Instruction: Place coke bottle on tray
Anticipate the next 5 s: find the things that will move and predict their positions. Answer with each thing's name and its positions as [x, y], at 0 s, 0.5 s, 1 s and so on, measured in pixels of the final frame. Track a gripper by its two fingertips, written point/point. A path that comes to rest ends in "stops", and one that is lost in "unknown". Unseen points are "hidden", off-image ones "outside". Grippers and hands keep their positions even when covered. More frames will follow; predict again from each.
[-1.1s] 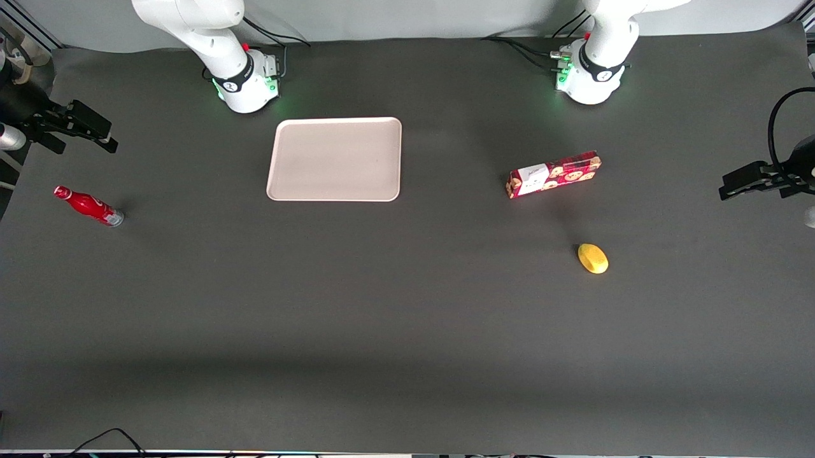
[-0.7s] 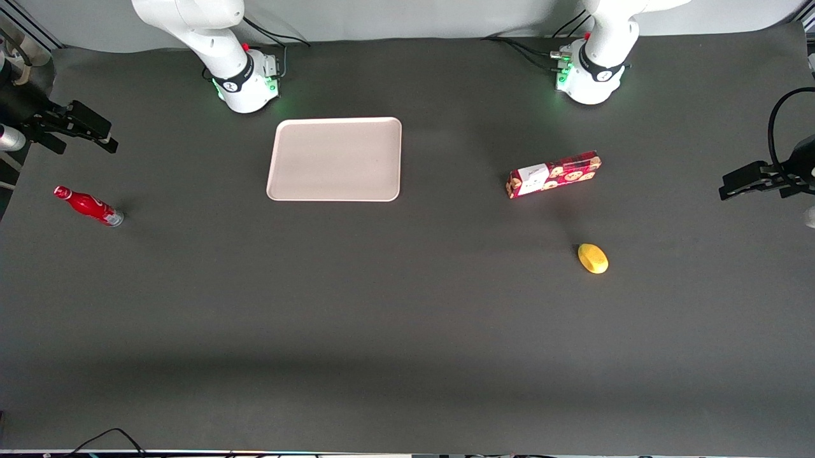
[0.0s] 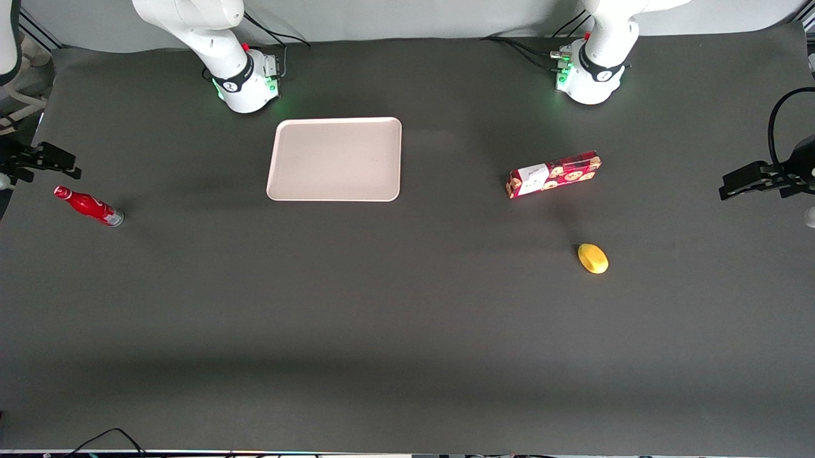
red coke bottle: [90, 207] [90, 207] [90, 207] [90, 207] [90, 207] [90, 207] [90, 207] [90, 207] [90, 207] [88, 206] [132, 190]
gripper: [38, 179]/[81, 176] [29, 190]/[70, 184] [36, 197]/[76, 190] [48, 201]/[84, 192] [52, 201]/[87, 192] [62, 202]/[85, 196] [64, 204]/[87, 198] [70, 204]/[86, 200] [71, 203]/[85, 200] [62, 203]/[77, 201] [104, 181]/[122, 180]

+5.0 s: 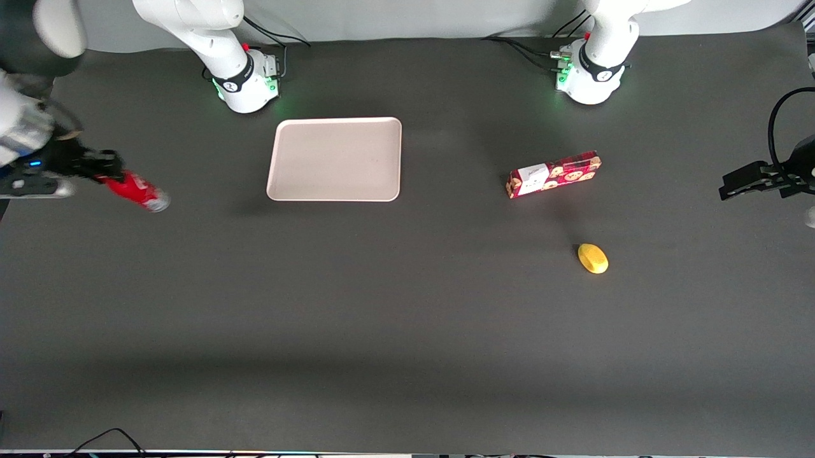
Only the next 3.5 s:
red coke bottle: [132, 190] [245, 167] [297, 164] [293, 168] stops
gripper: [104, 181]/[122, 180] [237, 150]/[255, 152] [284, 155]/[299, 157] [282, 160]/[297, 161] [282, 162]/[296, 163] [276, 161]/[305, 163] [263, 171]/[299, 175] [196, 191]/[237, 195]

